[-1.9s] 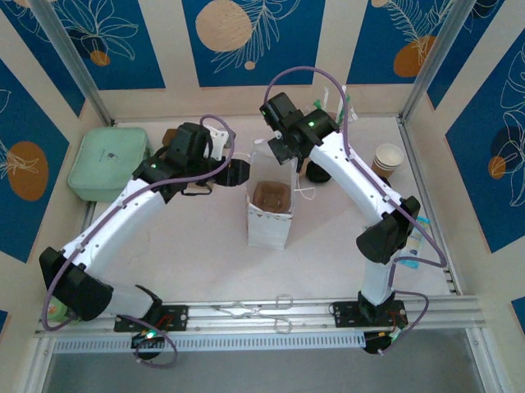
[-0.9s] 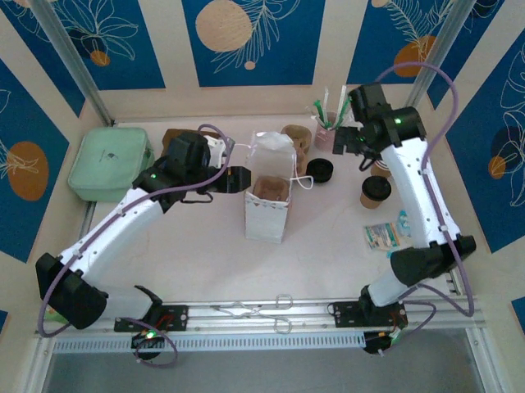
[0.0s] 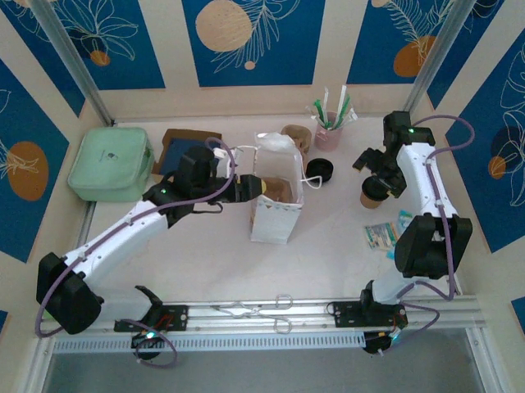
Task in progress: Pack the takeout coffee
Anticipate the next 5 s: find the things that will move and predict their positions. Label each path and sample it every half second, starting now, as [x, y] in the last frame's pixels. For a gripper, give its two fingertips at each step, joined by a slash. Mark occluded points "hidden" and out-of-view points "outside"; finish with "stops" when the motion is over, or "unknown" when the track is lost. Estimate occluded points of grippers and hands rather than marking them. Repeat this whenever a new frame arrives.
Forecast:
robot's left gripper: [254, 189]/[265, 187] [250, 187]/[262, 186] [227, 178]/[241, 176] [214, 177]/[230, 173] [209, 181]/[226, 178] stops
robot's right gripper: [363, 173]/[390, 191] [365, 175]/[392, 192] [367, 176]/[393, 194] [366, 177]/[391, 194] [365, 178]/[390, 195] [366, 178]/[391, 196] [364, 183]/[389, 199] [363, 185]/[387, 201] [360, 189]/[384, 204] stops

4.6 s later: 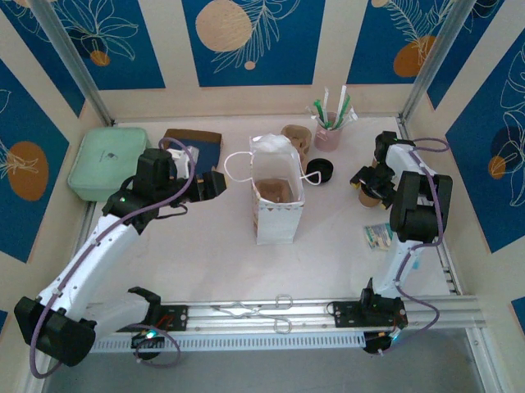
white paper gift bag: [277, 189] [277, 189] [277, 189] [277, 189] [277, 189] [277, 189] [276, 190] [279, 200] [283, 211] [289, 217] [290, 219]
brown coffee cup with black lid: [373, 191] [373, 191] [363, 185] [354, 173] [351, 165] [348, 166] [347, 167] [340, 166] [319, 173] [294, 190] [288, 199]
brown pulp cup carrier: [274, 199] [274, 199] [274, 199] [274, 199] [274, 199] [274, 199] [273, 200] [274, 209] [278, 218] [283, 224] [284, 225]
robot's left gripper: [207, 185]/[225, 181] [207, 185]/[225, 181] [207, 183]/[225, 179] [206, 177]/[224, 173] [222, 116]/[238, 110] [254, 132]/[264, 122] [262, 163]/[270, 153] [260, 168]/[268, 158] [268, 176]/[277, 168] [270, 177]/[281, 169] [251, 152]/[267, 149]
robot's right gripper: [359, 190]/[382, 205] [360, 192]/[380, 205] [350, 193]/[372, 204] [338, 172]/[364, 180] [338, 166]/[365, 175] [334, 167]/[362, 175] [334, 167]/[362, 175] [333, 166]/[361, 174] [301, 171]/[330, 169] [284, 193]/[312, 184] [283, 204]/[310, 192]

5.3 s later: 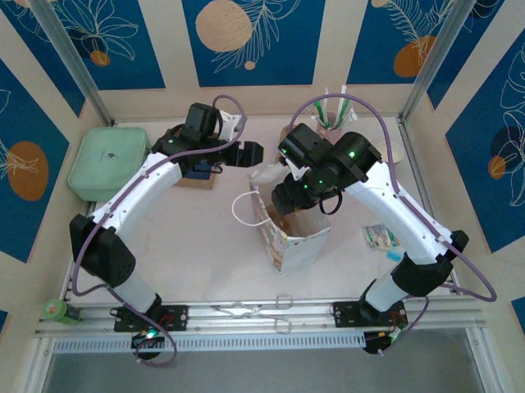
brown coffee cup with black lid: [288, 200] [285, 203] [286, 207] [287, 211] [285, 215] [284, 217] [286, 216] [287, 217] [287, 220] [287, 222] [286, 225]
robot's left gripper: [245, 155]/[264, 156] [249, 169]/[267, 176] [251, 171]/[263, 176] [255, 173]/[267, 179] [257, 176]/[266, 180] [258, 176]/[264, 179] [258, 176]/[263, 178] [258, 176]/[262, 178] stops
robot's right gripper: [284, 205]/[312, 193] [281, 208]/[308, 196] [282, 211]/[309, 199] [281, 216]/[308, 203] [277, 220]/[303, 206] [280, 217]/[306, 203] [281, 219]/[308, 206] [278, 223]/[305, 211] [278, 222]/[306, 212] [278, 230]/[305, 221] [276, 232]/[303, 223]

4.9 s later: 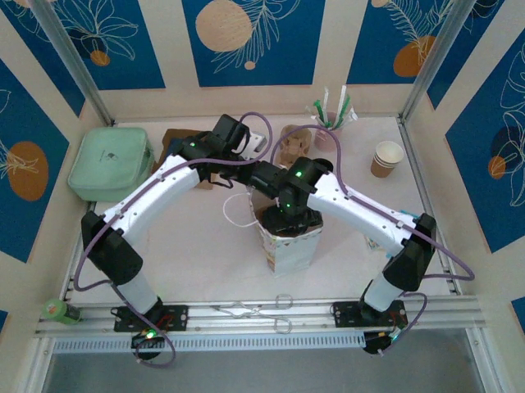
robot's right gripper: [277, 232]/[304, 223] [272, 234]/[299, 225] [273, 236]/[299, 228] [273, 239]/[300, 231] [272, 238]/[298, 230] [273, 241]/[298, 233] [273, 241]/[298, 234] [273, 244]/[299, 236] stops

